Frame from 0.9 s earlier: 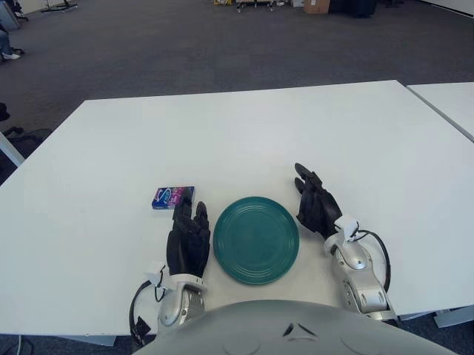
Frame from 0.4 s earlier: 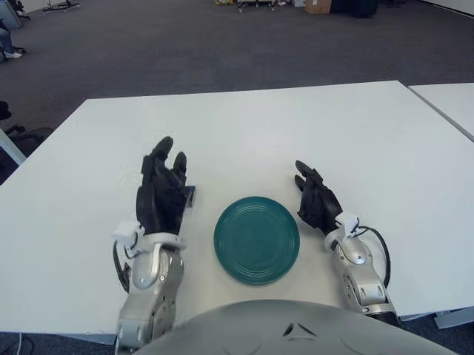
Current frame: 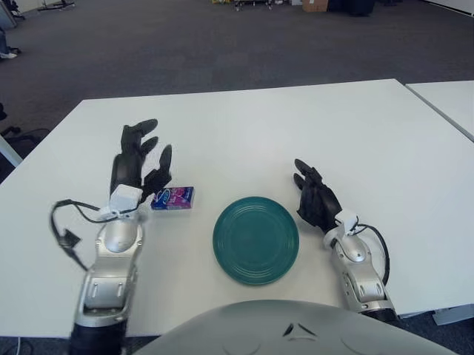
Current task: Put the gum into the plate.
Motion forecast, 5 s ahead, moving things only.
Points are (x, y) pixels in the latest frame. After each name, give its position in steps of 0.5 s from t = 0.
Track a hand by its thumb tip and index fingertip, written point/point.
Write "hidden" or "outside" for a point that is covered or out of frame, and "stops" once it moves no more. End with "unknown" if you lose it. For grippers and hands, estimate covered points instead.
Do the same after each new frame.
blue and pink gum pack: (173, 197) (173, 197) (173, 197) (176, 195) (181, 190) (182, 183) (181, 183) (177, 185) (191, 177) (205, 170) (219, 171)
left robot hand: (169, 146)/(156, 121) (180, 176)/(168, 146) (176, 203)/(183, 177) (186, 207)/(190, 177) (192, 206)/(197, 174) (193, 196)/(199, 177) (188, 197)/(197, 177) (184, 200)/(194, 179) (198, 194)/(210, 171) (212, 188)/(226, 163) (227, 185)/(243, 161)
right robot hand: (295, 174)/(295, 160) (295, 173)/(296, 158) (297, 172)/(298, 158) (298, 173)/(300, 159) (300, 172)/(301, 158) (301, 172)/(303, 158) stops

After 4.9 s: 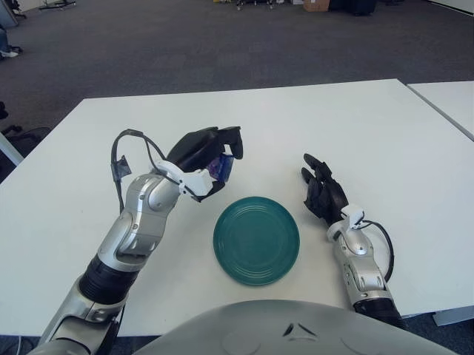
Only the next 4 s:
blue and pink gum pack: (216, 164) (234, 200) (248, 228) stops
left robot hand: (224, 183)/(239, 157) (242, 190)/(259, 178) (260, 199)/(278, 199) (271, 212)/(287, 218) (272, 213)/(288, 216) (265, 210)/(278, 209) (223, 194)/(225, 186) (181, 178)/(171, 162) (182, 193)/(173, 177)
right robot hand: (302, 168)/(304, 155) (302, 169)/(303, 155) (302, 175)/(302, 159) (305, 199)/(300, 168) (300, 200)/(296, 163) (295, 198)/(294, 159) (297, 186)/(296, 159) (298, 175)/(299, 159) (298, 173)/(299, 160)

